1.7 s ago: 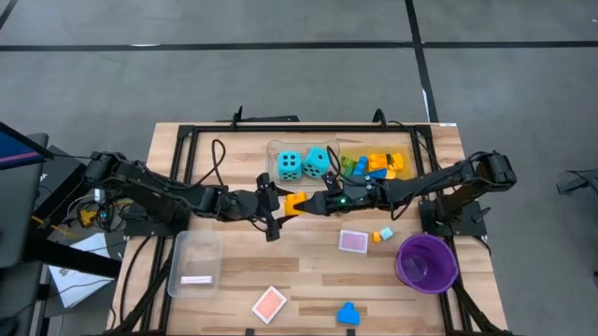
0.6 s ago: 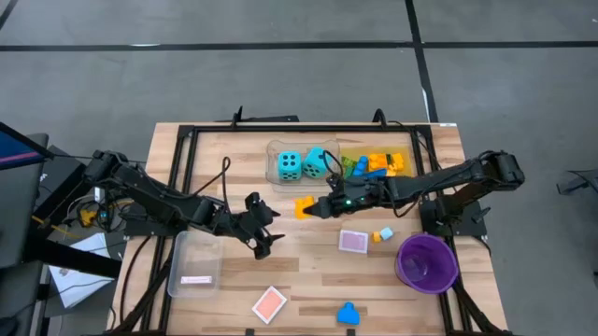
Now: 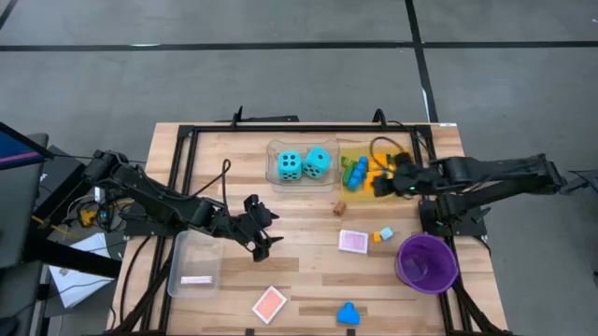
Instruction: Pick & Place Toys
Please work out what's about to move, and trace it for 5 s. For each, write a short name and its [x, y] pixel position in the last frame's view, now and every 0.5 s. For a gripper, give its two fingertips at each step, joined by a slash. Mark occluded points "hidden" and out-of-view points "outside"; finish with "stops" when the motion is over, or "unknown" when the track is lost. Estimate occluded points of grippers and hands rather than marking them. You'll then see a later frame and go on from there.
large yellow building block: [373, 181] [384, 180] stops
robot's left gripper: [279, 219]/[284, 238] [279, 211]/[285, 230] [280, 209]/[286, 227] stops
robot's right gripper: [370, 184]/[376, 184] [405, 181]/[413, 181] [404, 178]/[412, 179] [404, 176]/[411, 177] [402, 175]/[410, 176] [401, 172]/[412, 174] [396, 170]/[409, 173] [374, 171]/[386, 171] [359, 182]/[368, 182] [352, 208]/[363, 210] [357, 218]/[371, 217]

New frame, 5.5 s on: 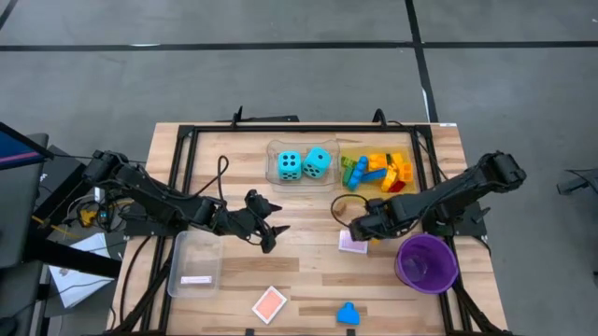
robot's right gripper: [364, 235]/[376, 234] [370, 237]/[382, 236] [371, 240]/[381, 238] [372, 238]/[378, 237] [370, 237]/[376, 235] [377, 216]/[383, 215] [384, 198]/[390, 197] [391, 183]/[397, 182] [397, 180]/[403, 178] [400, 181]/[407, 178] [400, 181]/[412, 177]

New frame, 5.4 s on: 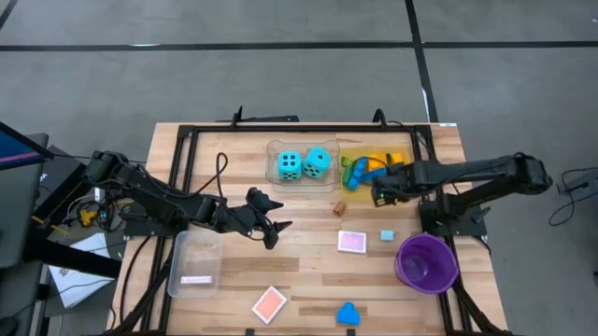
robot's right gripper: [389, 195]/[400, 192] [381, 220]/[392, 217] [377, 230]/[392, 226] [379, 235]/[395, 231] [376, 238]/[391, 235] [377, 238]/[390, 235] [375, 237]/[386, 234] [360, 229]/[371, 227] [355, 208]/[366, 205] [361, 186]/[372, 184] [363, 178]/[374, 176]

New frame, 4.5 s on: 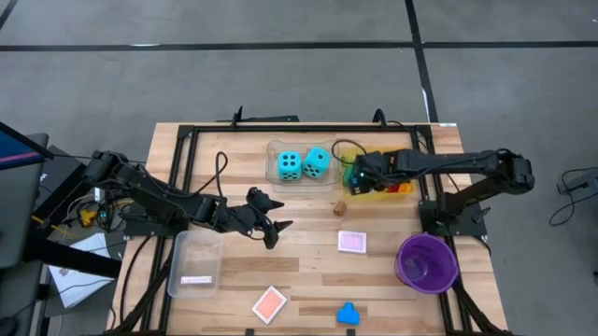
robot's left gripper: [285, 205]/[293, 222] [285, 205]/[293, 222] [285, 205]/[293, 222] [285, 205]/[293, 222] [285, 205]/[293, 222] [285, 205]/[293, 222] [285, 206]/[293, 222] [285, 206]/[293, 222] [284, 210]/[292, 227] [279, 225]/[284, 243] [272, 234]/[276, 253]
robot's right gripper: [361, 186]/[372, 184] [363, 178]/[374, 176] [363, 178]/[374, 175] [361, 178]/[374, 175] [361, 177]/[374, 174] [359, 184]/[371, 180] [352, 224]/[363, 219] [327, 249]/[331, 240] [329, 274]/[328, 261] [308, 315]/[305, 301] outside/[324, 325]

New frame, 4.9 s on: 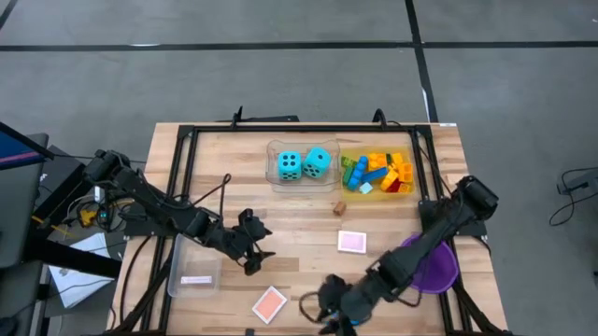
robot's right gripper: [319, 334]/[318, 323] [342, 327]/[345, 309] outside/[348, 313] [345, 330]/[349, 302] [348, 327]/[353, 299] [346, 329]/[351, 301] [344, 325]/[349, 297] [345, 330]/[350, 303] [343, 328]/[349, 301] [344, 323]/[349, 303] [344, 314]/[349, 296]

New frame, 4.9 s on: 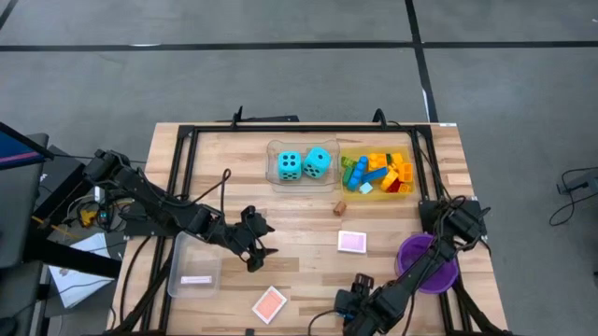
blue building block: [348, 311] hidden hidden hidden hidden [363, 175] [361, 177] [359, 179] [357, 180] stops
robot's left gripper: [275, 232]/[278, 251] [275, 232]/[278, 251] [276, 226]/[281, 244] [279, 217]/[285, 234] [285, 211]/[292, 227] stops
robot's right gripper: [344, 318]/[348, 299] [346, 285]/[354, 269] [355, 241]/[368, 229] [369, 203]/[383, 193] [374, 175]/[389, 171] [365, 170]/[380, 168] [366, 177]/[380, 170] [371, 185]/[379, 172] [370, 185]/[379, 173] stops

